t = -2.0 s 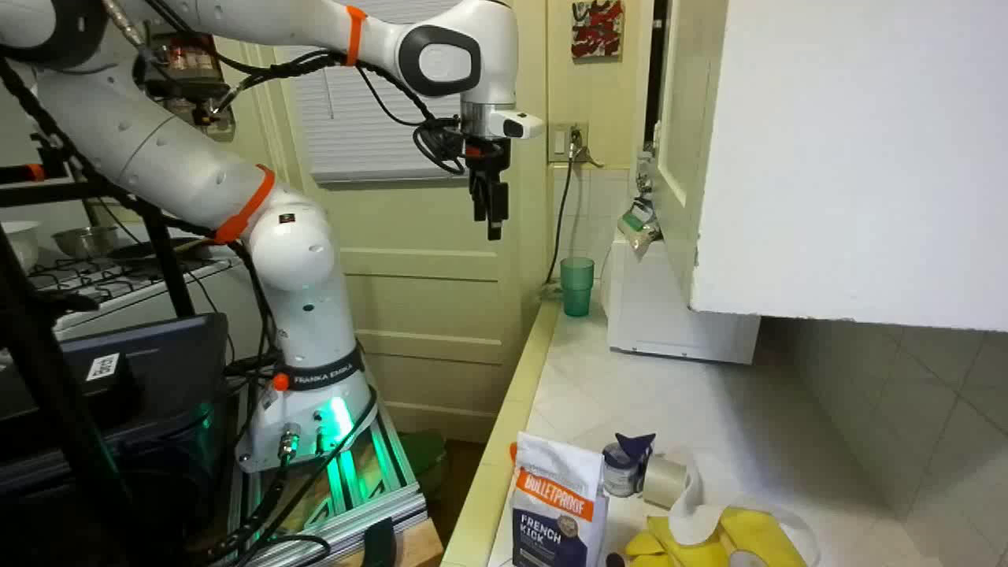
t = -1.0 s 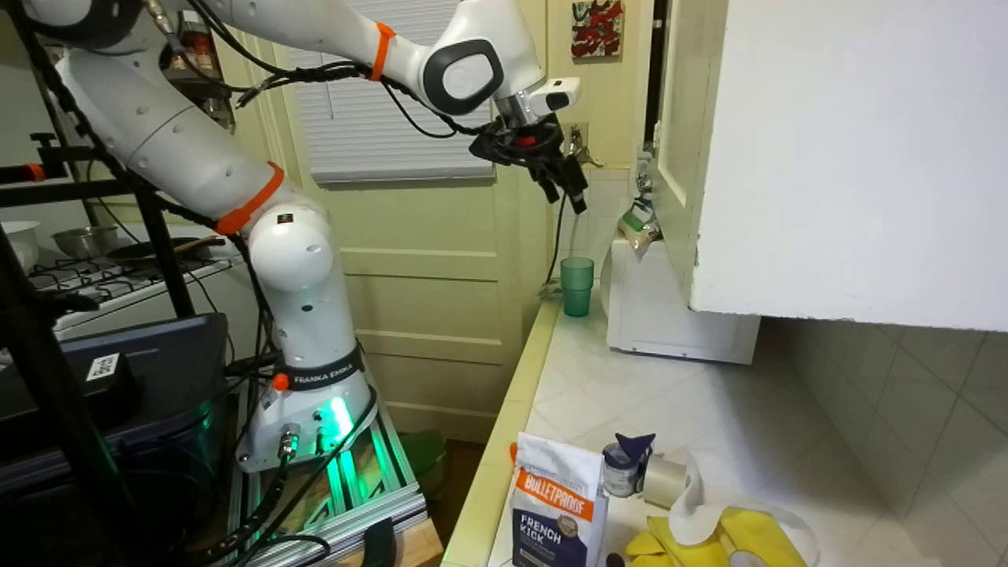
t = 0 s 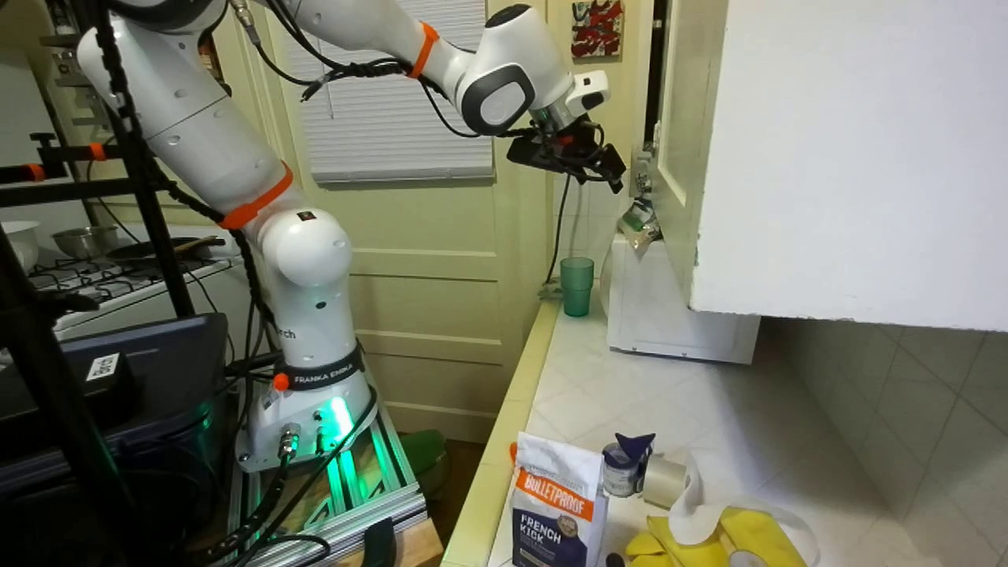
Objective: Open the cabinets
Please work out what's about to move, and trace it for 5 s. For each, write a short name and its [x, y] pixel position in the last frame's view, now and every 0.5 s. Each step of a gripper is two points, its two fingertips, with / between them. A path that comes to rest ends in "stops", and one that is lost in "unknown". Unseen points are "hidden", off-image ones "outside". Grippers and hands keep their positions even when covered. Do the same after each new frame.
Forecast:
cream cabinet door: [647, 87] [647, 87] [647, 87] [647, 87] [647, 87] [647, 87] [650, 87] [641, 88] [631, 90] [625, 90] [621, 90]
gripper: [618, 191]/[585, 183] [628, 160]/[593, 160] [635, 149]/[599, 152] [638, 149]/[602, 153] [638, 148]/[603, 154] [642, 137]/[606, 144] [648, 133]/[611, 139] [644, 138]/[607, 139] [622, 148]/[586, 142] [616, 152]/[582, 143] [612, 152]/[582, 142]

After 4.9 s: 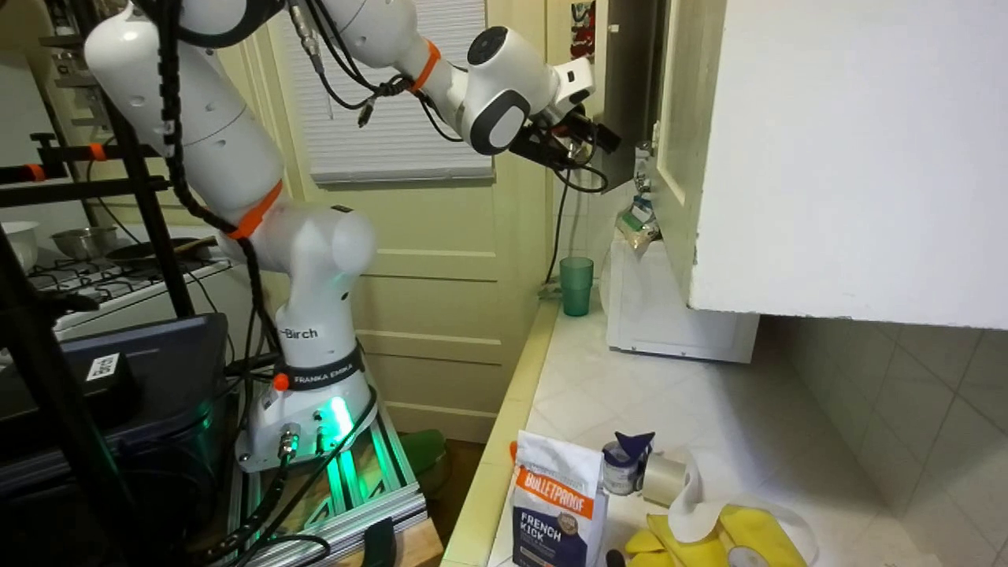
cream cabinet door: [622, 90] [617, 90] [606, 90] [592, 90] [583, 88] stops
gripper: [613, 152]/[582, 142] [605, 153]/[577, 144] [587, 154]/[559, 144] [555, 155]/[528, 143] [535, 160]/[510, 147] [532, 163]/[507, 151] [534, 173]/[510, 160] [531, 181]/[509, 167] [530, 185]/[509, 171] stops

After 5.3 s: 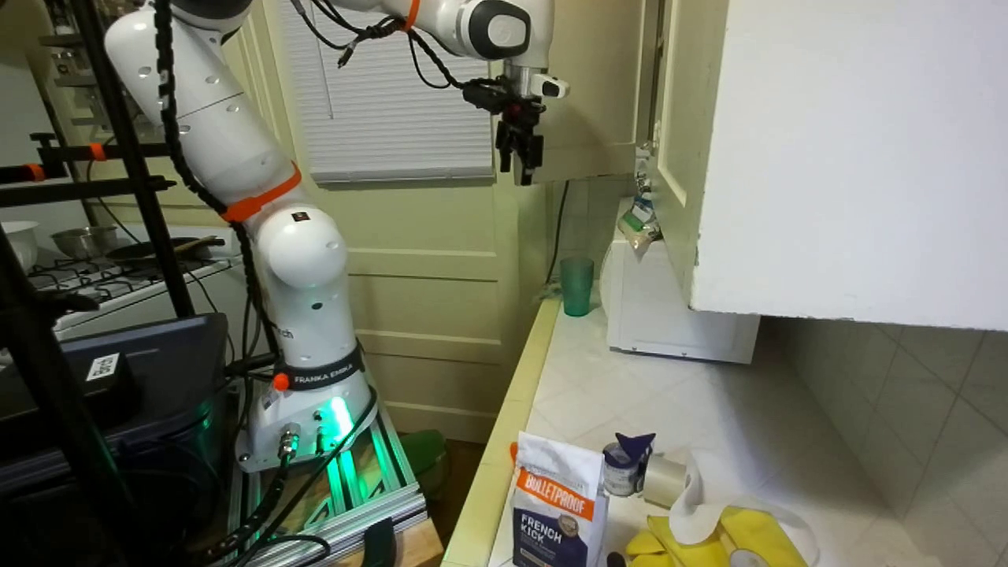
gripper: [527, 186]/[507, 174] [566, 164]/[547, 161] [603, 98]/[584, 112] [640, 11]/[629, 42] outside outside outside outside outside outside outside

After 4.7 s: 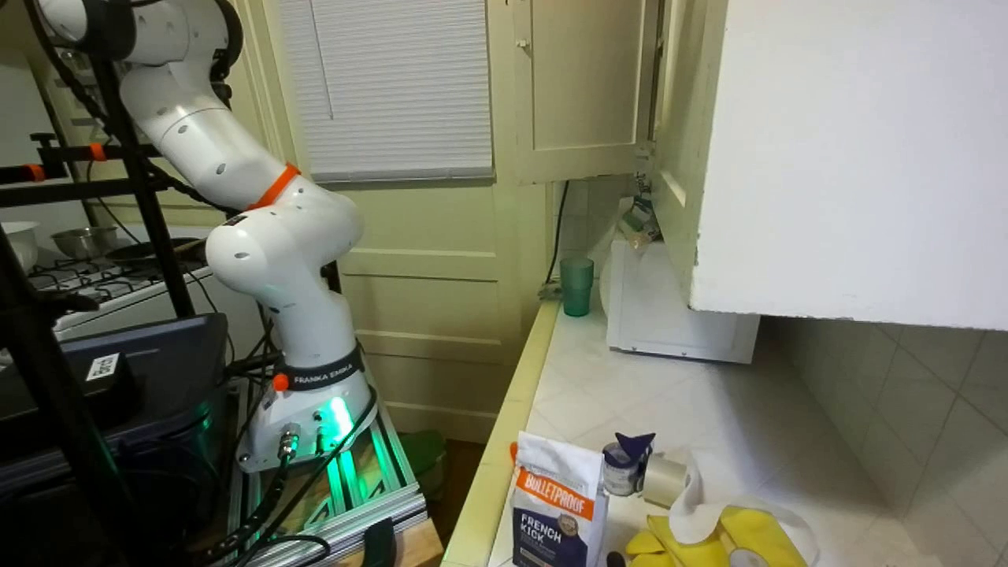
cream cabinet door: [687, 126] [687, 126] [687, 126] [687, 126] [687, 126] [685, 126] [664, 127] [632, 125] [617, 122] [605, 121] [592, 119]

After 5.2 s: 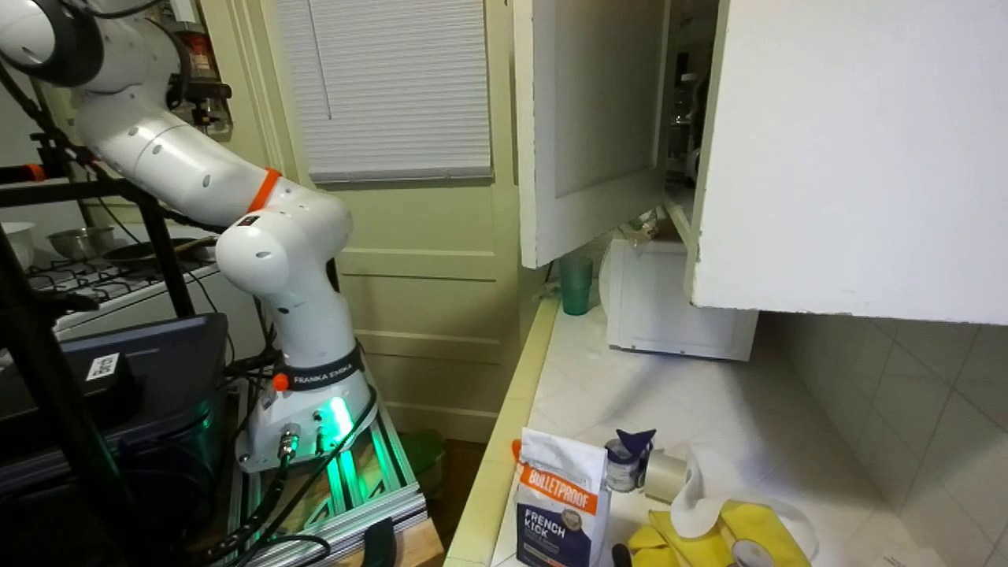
cream cabinet door: [587, 118] [579, 117] [574, 116] [570, 115] [569, 115] [568, 115] [564, 114] [561, 113] [557, 112] stops

